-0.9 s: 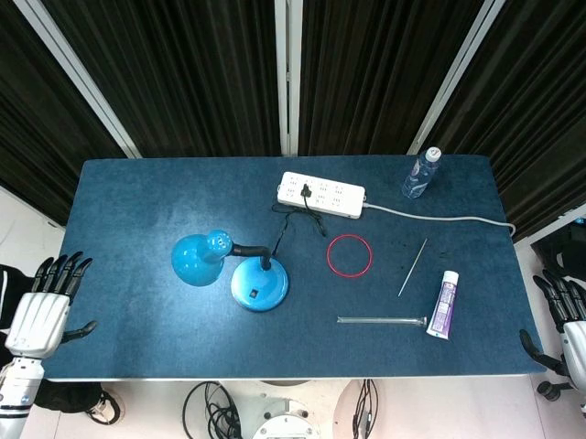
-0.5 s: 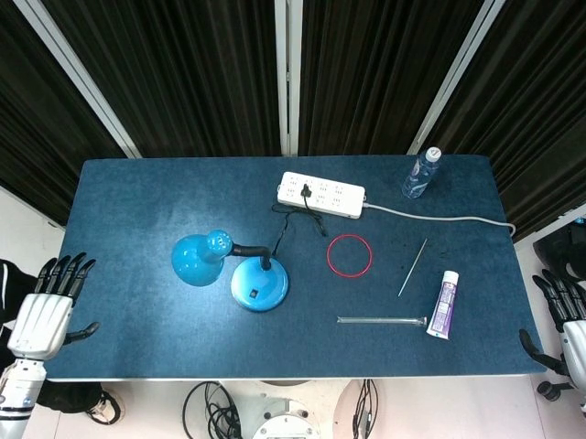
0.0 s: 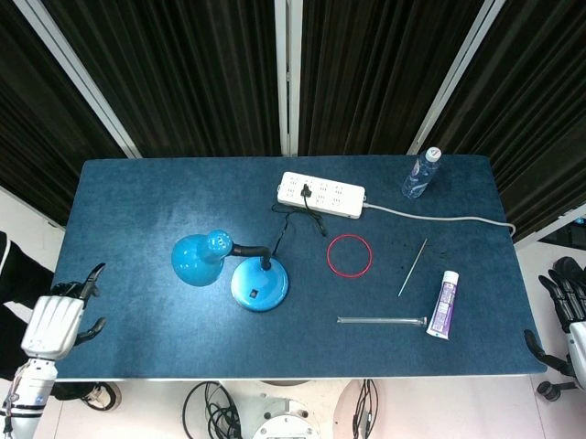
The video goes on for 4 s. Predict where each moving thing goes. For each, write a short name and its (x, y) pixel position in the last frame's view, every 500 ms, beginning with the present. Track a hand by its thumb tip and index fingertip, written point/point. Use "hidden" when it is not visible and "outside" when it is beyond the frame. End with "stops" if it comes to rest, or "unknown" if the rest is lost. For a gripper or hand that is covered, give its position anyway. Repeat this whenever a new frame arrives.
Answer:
left robot hand: (103, 319)/(103, 264) (145, 331)/(155, 285) (200, 338)/(217, 295) (224, 334)/(244, 293) (233, 335)/(254, 292) (234, 335)/(255, 292) (233, 332)/(254, 291) (216, 324)/(234, 283) (167, 316)/(178, 272)
right robot hand: (526, 331)/(539, 277) (526, 330)/(538, 276) (529, 330)/(544, 276) (534, 329)/(550, 275) (538, 329)/(554, 269) (541, 330)/(555, 266) (542, 330)/(555, 266) (540, 329)/(554, 268) (534, 330)/(548, 276)

